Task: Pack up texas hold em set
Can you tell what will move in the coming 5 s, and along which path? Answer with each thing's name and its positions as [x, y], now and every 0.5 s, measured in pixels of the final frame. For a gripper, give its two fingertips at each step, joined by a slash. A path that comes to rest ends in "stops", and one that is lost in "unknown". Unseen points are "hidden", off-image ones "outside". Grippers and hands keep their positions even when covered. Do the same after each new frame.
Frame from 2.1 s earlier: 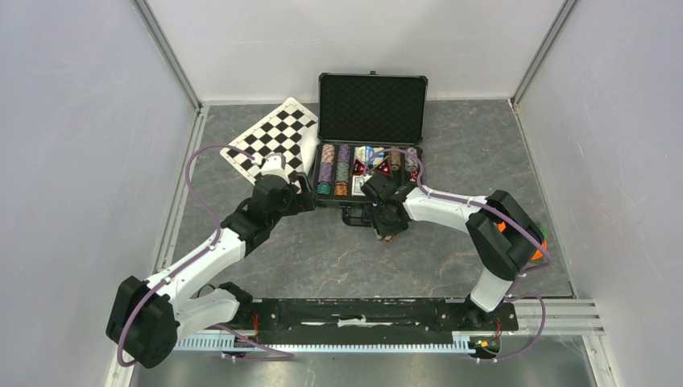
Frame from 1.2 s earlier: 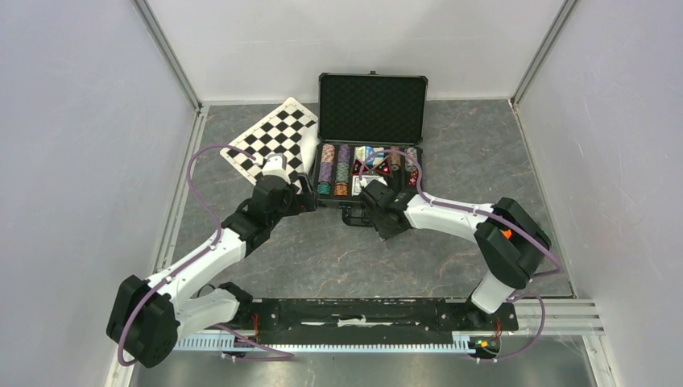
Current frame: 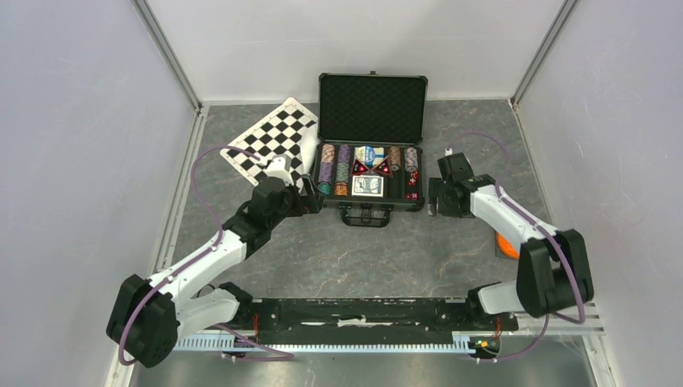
orange and white poker chip: hidden hidden hidden [439, 206] [439, 206] [442, 207] [456, 212] [466, 216] stops
robot's right gripper: [435, 213]/[459, 215] [432, 197]/[453, 201] [432, 201]/[449, 204] [432, 202]/[449, 206] [432, 204]/[448, 208] [434, 205]/[447, 208] [435, 206]/[446, 208] [438, 204]/[452, 207] [458, 215]/[483, 224] [461, 215]/[476, 221] [462, 215]/[472, 219]

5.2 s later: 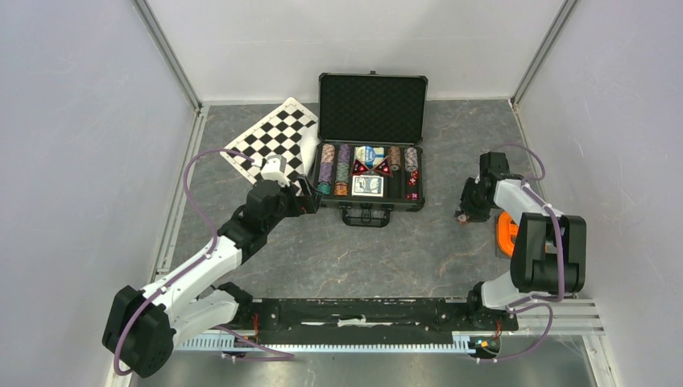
orange and white poker chip: [462, 217] [436, 210] [437, 211] [436, 212] [432, 222] [426, 244] hidden hidden hidden hidden [425, 249]
robot's left gripper: [295, 195]/[321, 193] [304, 197]/[328, 196] [321, 203]/[345, 206] [317, 202]/[341, 204] [325, 203]/[351, 208] [369, 229]/[395, 243] [401, 241]/[426, 257] [409, 245]/[432, 261] [415, 245]/[432, 257] stops
robot's right gripper: [457, 215]/[467, 219] [445, 200]/[460, 206] [439, 201]/[455, 205] [443, 204]/[443, 204] [430, 217]/[430, 217] [443, 236]/[443, 236] [506, 199]/[506, 199] [523, 184]/[523, 184] [519, 183]/[519, 183] stops

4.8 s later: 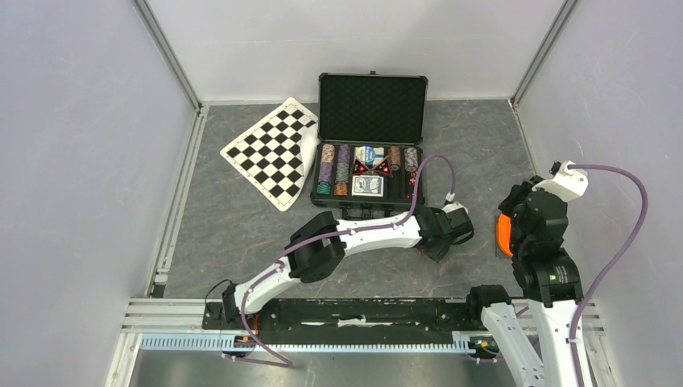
orange and white poker chip: [425, 249] [425, 249] [425, 249] [422, 250] [413, 246] [400, 236] [401, 225] [429, 239] [429, 241] [420, 240] [410, 239]
robot's left gripper: [418, 244]/[433, 255] [420, 245]/[433, 256] [419, 245]/[431, 255] [419, 246]/[428, 254] [409, 247]/[418, 254] [397, 232]/[407, 239] [372, 196]/[379, 200] [353, 197]/[367, 203] [365, 212]/[384, 223] [358, 212]/[377, 223] [355, 216]/[374, 226]
robot's right gripper: [516, 184]/[516, 184] [515, 184]/[515, 184] [515, 185]/[515, 185] [513, 185]/[513, 185] [513, 184]/[513, 184] [510, 184]/[510, 184] [490, 187]/[490, 187] [454, 203]/[470, 206] [443, 247]/[446, 248] [436, 239]/[440, 239] [409, 242]/[412, 242]

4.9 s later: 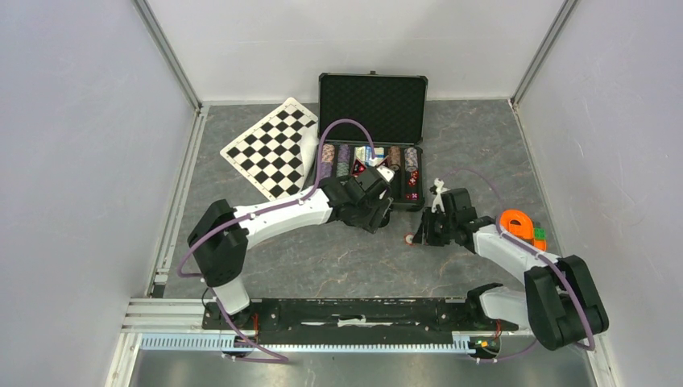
robot's left gripper: [356, 215]/[375, 226] [364, 222]/[386, 233] [397, 228]/[422, 243] [399, 234]/[418, 249] [397, 234]/[416, 248] [398, 233]/[414, 244] [400, 233]/[413, 244] [400, 234]/[413, 244] [402, 237]/[413, 245] [403, 237]/[412, 244] [397, 230]/[406, 237]
robot's right gripper: [413, 240]/[416, 241] [414, 232]/[418, 233] [463, 206]/[470, 207] [484, 195]/[513, 209] stops

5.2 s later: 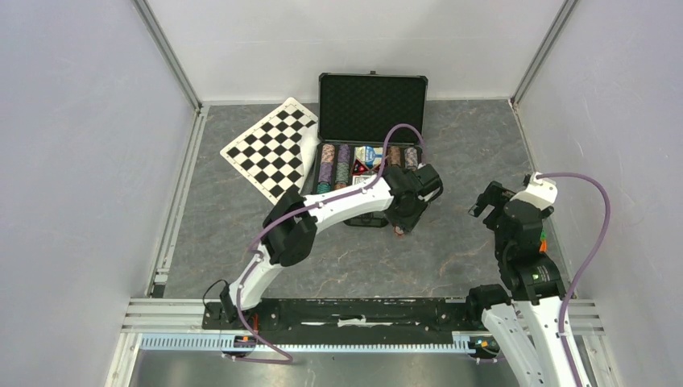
orange and white poker chip: [399, 229] [368, 191] [344, 174] [338, 174] [335, 176] [335, 174] [335, 174] [335, 175] [336, 176] hidden hidden
robot's left gripper: [396, 226]/[406, 232] [365, 184]/[375, 189] [340, 168]/[350, 172] [334, 171]/[351, 177] [318, 170]/[340, 173] [298, 179]/[318, 173] [295, 182]/[314, 176] stops
robot's right gripper: [481, 195]/[513, 209] [478, 194]/[510, 207] [457, 197]/[487, 205] [440, 202]/[468, 207] [418, 204]/[441, 206] [372, 185]/[383, 184] [340, 170]/[350, 170] [337, 170]/[344, 171] [335, 170]/[338, 170] [335, 165]/[335, 165] [350, 171]/[350, 171]

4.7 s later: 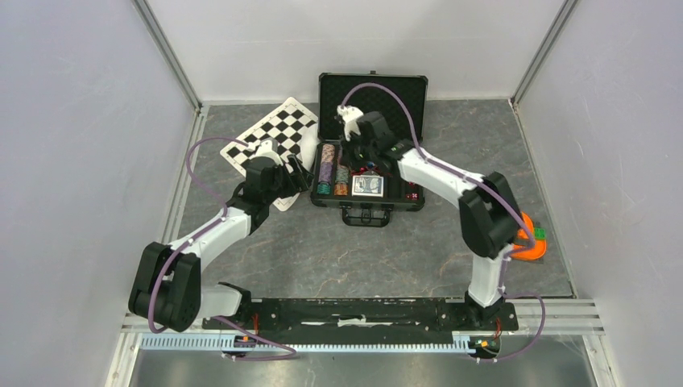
robot's left gripper: [293, 181]/[313, 176] [292, 184]/[312, 179] [292, 183]/[312, 178] [292, 183]/[312, 178] [293, 183]/[313, 178] [294, 184]/[314, 179] [299, 184]/[317, 180] [315, 183]/[315, 183] [312, 179]/[312, 179] stops
robot's right gripper: [341, 162]/[341, 162] [345, 169]/[345, 169] [342, 180]/[342, 180] [340, 180]/[340, 180] [338, 180]/[338, 178] [340, 182]/[340, 178] [335, 176]/[336, 174] [339, 177]/[339, 177] [329, 182]/[329, 182] [334, 178]/[334, 178] [331, 166]/[331, 166]

